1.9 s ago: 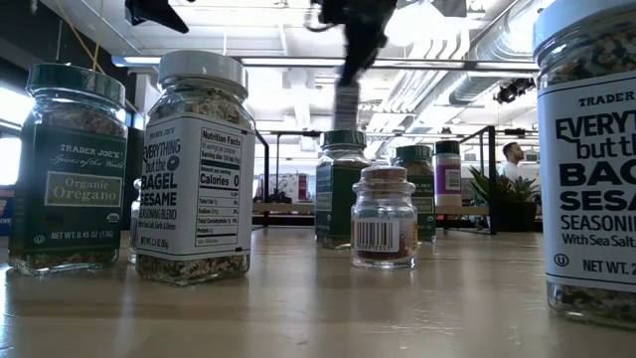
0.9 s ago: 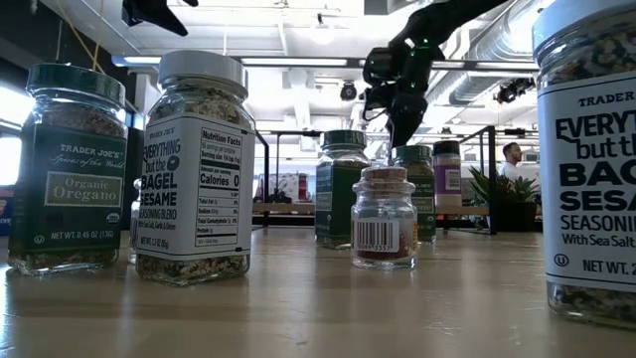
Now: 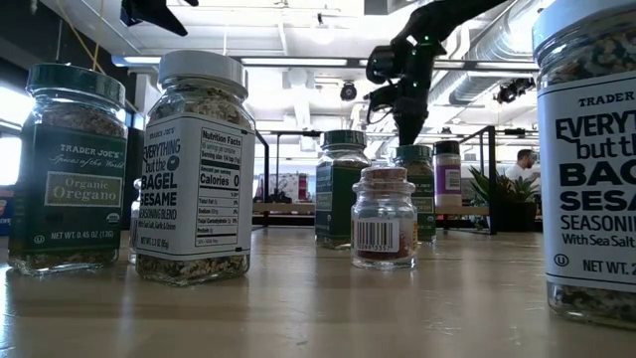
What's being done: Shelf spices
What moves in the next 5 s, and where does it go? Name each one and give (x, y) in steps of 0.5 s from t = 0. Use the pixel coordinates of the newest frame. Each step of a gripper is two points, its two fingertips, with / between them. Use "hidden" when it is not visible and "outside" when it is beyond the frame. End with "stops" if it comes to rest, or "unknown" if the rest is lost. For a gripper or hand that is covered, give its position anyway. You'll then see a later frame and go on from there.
robot's right gripper: (400, 155)/(401, 156) (396, 130)/(399, 135) (369, 140)/(369, 140) (387, 157)/(387, 157) (379, 136)/(379, 136) (412, 146)/(412, 146) (406, 150)/(406, 151) (402, 147)/(402, 147) (402, 149)/(402, 149) (398, 153)/(398, 153) (401, 149)/(401, 149)

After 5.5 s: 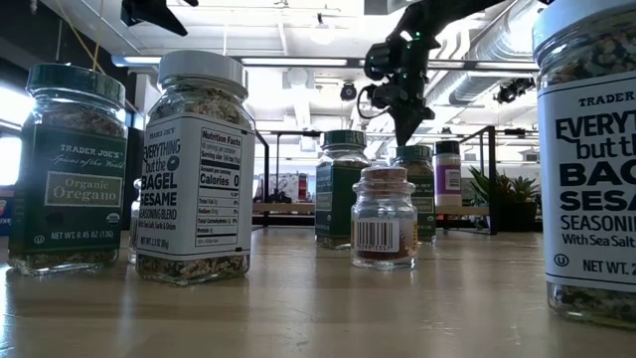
robot's right gripper: (399, 146)/(400, 146) (398, 151)/(398, 151) (393, 151)/(393, 151) (401, 149)/(401, 149) (399, 153)/(399, 153) (397, 154)/(397, 154) (397, 154)/(397, 154) (390, 130)/(390, 130) (358, 49)/(358, 49) outside outside

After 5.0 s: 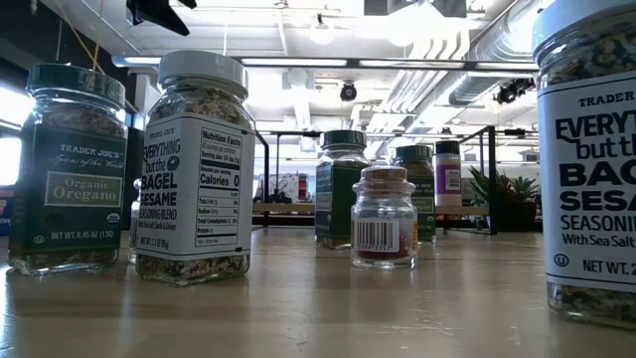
white-lidded seasoning jar: (608, 159) (608, 159) (608, 158) (609, 155) (580, 117) (421, 25) (397, 98) (390, 148) (396, 167) hidden hidden
robot's left gripper: (190, 34)/(196, 10) (191, 36)/(198, 12) (191, 37)/(198, 12) (191, 37)/(198, 12) (190, 37)/(199, 12) (193, 36)/(203, 11) (200, 31)/(210, 5) stops
robot's right gripper: outside outside/(610, 51) outside/(588, 106) (628, 54)/(559, 142) (576, 12)/(548, 69) outside/(400, 4) (387, 107)/(384, 111) (392, 144)/(388, 146) (398, 158)/(392, 159) (403, 153)/(397, 153) (406, 142)/(400, 141)

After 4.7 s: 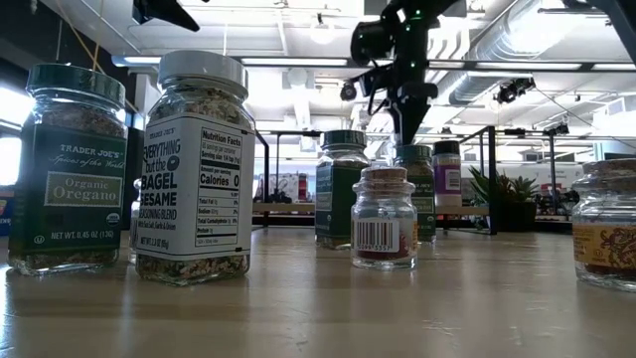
robot's right gripper: (404, 145)/(399, 144) (406, 142)/(401, 142) (407, 144)/(404, 144) (404, 129)/(403, 131) (406, 144)/(406, 145) (410, 149)/(410, 149) (401, 150)/(401, 150) (403, 151)/(403, 151) (403, 136)/(403, 136) (406, 142)/(406, 142) (409, 149)/(409, 149)

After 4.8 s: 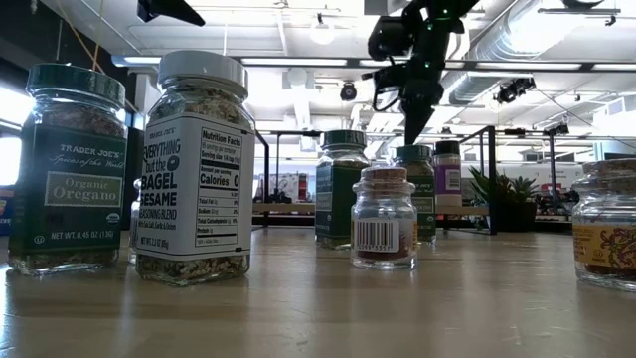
white-lidded seasoning jar: (197, 169) (197, 169) (197, 169) (197, 169) (197, 169) (197, 169) (197, 169) (196, 169) (205, 170) (222, 10) (307, 67)
robot's left gripper: (206, 25)/outside (206, 25)/outside (207, 24)/outside (203, 27)/outside (186, 25)/outside (149, 24)/outside (148, 25)/outside (148, 26)/outside (149, 25)/outside (152, 23)/outside (197, 3)/outside
robot's right gripper: (406, 148)/(406, 148) (409, 142)/(409, 142) (339, 45)/(339, 45) outside outside outside (170, 10)/(230, 67) (156, 81)/(224, 116) (170, 88)/(220, 116) outside outside/(374, 11)

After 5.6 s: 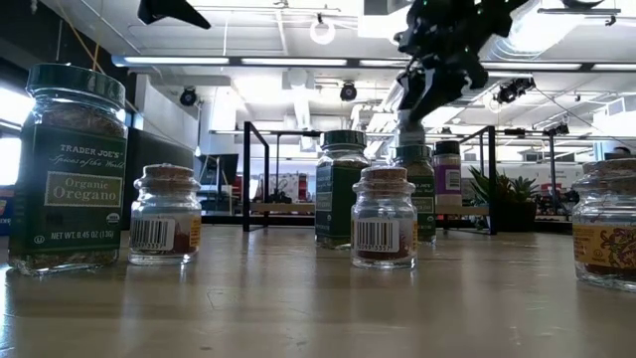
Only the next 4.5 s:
white-lidded seasoning jar: (410, 136) (407, 162) (410, 167) (412, 171) hidden hidden hidden hidden hidden hidden
robot's left gripper: (212, 28)/outside (217, 30)/(233, 1) (217, 31)/(233, 3) (217, 32)/(233, 3) (218, 30)/(235, 1) (222, 26)/outside (222, 26)/outside (222, 27)/outside (275, 12)/outside (335, 75)/(296, 58)
robot's right gripper: (407, 121)/(396, 122) (407, 143)/(395, 142) (409, 146)/(397, 145) (412, 149)/(401, 148) (412, 149)/(400, 148) (407, 142)/(393, 139) (398, 109)/(388, 108) (380, 56)/(372, 71) (386, 13)/(391, 48) (492, 4)/(506, 41)

